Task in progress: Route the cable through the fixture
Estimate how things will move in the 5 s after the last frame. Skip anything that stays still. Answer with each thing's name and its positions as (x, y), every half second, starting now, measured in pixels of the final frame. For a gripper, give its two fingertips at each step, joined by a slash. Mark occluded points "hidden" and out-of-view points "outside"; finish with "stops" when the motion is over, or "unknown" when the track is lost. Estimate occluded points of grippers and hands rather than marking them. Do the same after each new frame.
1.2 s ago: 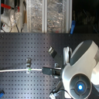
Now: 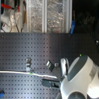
white cable with green marker: (50, 76) (49, 75) (49, 74) (48, 74) (48, 74) (47, 75) (47, 75) (47, 74) (47, 73) (47, 73) (47, 73)
robot's right gripper: (63, 76)/(63, 74) (59, 73)/(59, 72) (57, 72)/(57, 71) (55, 72)/(55, 71) (52, 71)/(52, 70) (51, 72)/(51, 71) (51, 72)/(51, 71) (51, 71)/(51, 70) (51, 71)/(50, 70) (51, 69)/(50, 69) (49, 68)/(49, 67)

